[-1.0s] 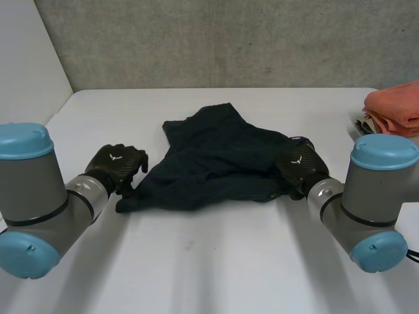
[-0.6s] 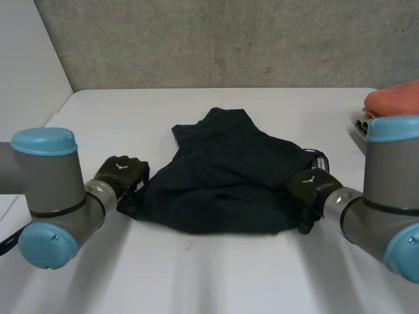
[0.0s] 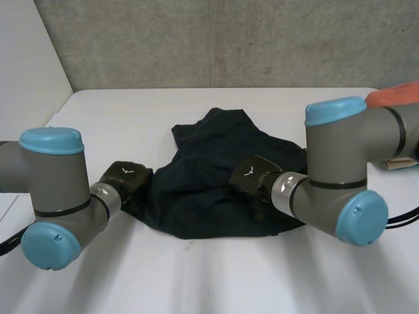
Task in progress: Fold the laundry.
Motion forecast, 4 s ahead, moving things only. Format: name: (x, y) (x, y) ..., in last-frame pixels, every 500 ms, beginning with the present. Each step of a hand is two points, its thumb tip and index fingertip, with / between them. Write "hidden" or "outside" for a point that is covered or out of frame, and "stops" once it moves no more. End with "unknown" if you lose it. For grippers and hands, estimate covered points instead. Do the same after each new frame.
dark navy shorts: (223, 181) (223, 179) (230, 172) (230, 167) (230, 164) (232, 173) (236, 207) (222, 185) (211, 167)
left robot hand: (136, 204)/(149, 186) (131, 223)/(145, 196) (140, 188)/(150, 171) (142, 181)/(152, 164) (142, 176)/(155, 159) (139, 197)/(154, 178) (129, 269)/(151, 244) (133, 237)/(152, 212) (136, 211)/(153, 186)
right robot hand: (259, 218)/(234, 194) (250, 201)/(228, 184) (275, 186)/(259, 167) (284, 194)/(268, 170) (292, 201)/(276, 176) (304, 219)/(286, 202) (333, 257)/(313, 234) (317, 233)/(299, 211) (304, 215)/(287, 192)

